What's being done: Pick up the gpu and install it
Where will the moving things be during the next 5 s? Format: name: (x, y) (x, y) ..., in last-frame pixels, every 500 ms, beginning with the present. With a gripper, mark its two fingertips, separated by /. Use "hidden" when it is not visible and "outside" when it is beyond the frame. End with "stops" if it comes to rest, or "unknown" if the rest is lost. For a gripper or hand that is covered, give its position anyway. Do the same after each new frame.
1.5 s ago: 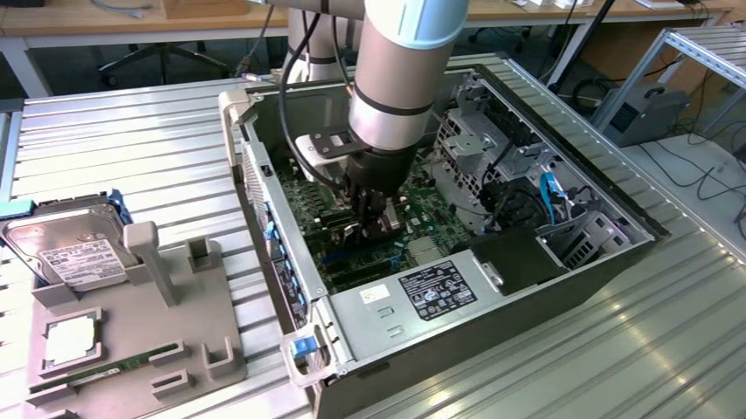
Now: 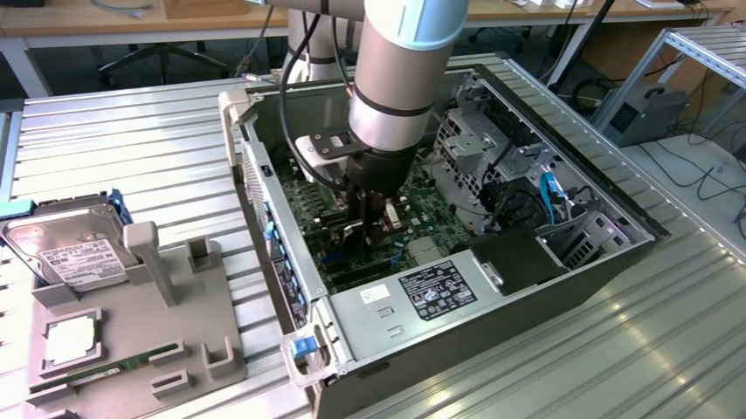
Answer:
gripper: (355, 219)/(367, 242) (356, 211)/(369, 237) (359, 217)/(364, 227) (359, 217)/(363, 227) (358, 218)/(363, 228) (357, 218)/(361, 228) stops

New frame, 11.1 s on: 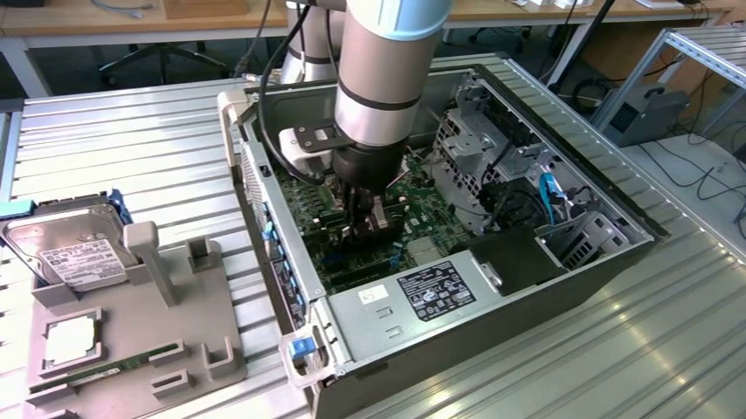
gripper: (350, 224)/(354, 234) (349, 225)/(354, 235) (348, 226)/(352, 236) (348, 226)/(352, 237) (348, 226)/(352, 236) (345, 219)/(355, 243) (344, 210)/(358, 243) (345, 194)/(360, 228) (347, 174)/(364, 209) (365, 166)/(383, 200) (369, 165)/(387, 198)

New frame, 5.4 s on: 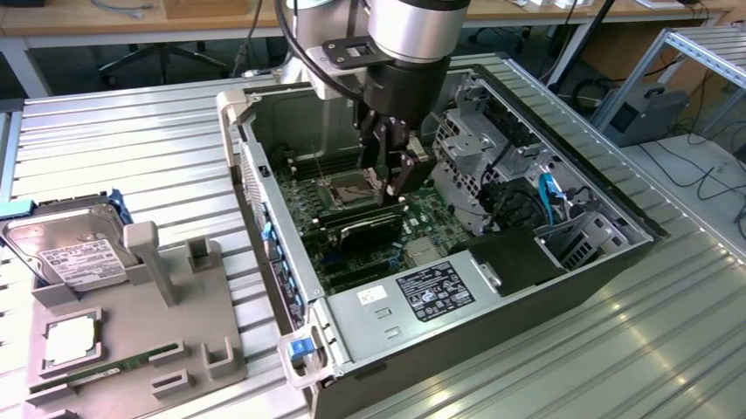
gripper: (369, 163)/(387, 196) (369, 162)/(388, 195) (369, 162)/(388, 195) (369, 162)/(388, 195) (371, 167)/(385, 192) (377, 180)/(378, 180) (377, 180)/(378, 180) (376, 181)/(376, 181) (363, 184)/(363, 184) (353, 188)/(353, 188) (352, 190)/(352, 190)

